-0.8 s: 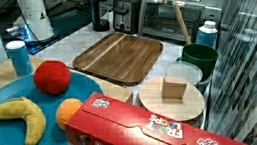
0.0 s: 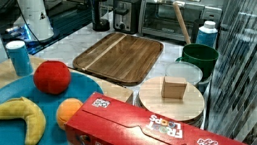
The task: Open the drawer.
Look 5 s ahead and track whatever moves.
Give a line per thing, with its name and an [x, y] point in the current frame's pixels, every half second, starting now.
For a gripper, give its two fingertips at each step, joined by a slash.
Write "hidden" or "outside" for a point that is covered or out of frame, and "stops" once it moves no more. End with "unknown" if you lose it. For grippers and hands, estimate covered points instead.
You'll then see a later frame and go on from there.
robot gripper: outside outside [88, 35]/[110, 27] [86, 40]/[108, 32] [85, 49]/[104, 40] [81, 59]/[100, 48] [78, 69]/[97, 56] [76, 71]/[95, 62] [74, 74]/[94, 67] [74, 75]/[96, 70] [80, 73]/[102, 68]

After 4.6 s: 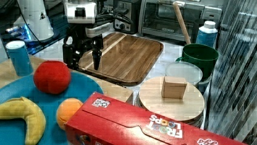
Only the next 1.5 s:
wooden drawer with black handle: [65, 93] [69, 90] [72, 87] [85, 76]
robot gripper: [74, 75]/[96, 70] [81, 73]/[103, 68] [88, 70]/[110, 66] [104, 61]/[122, 59]

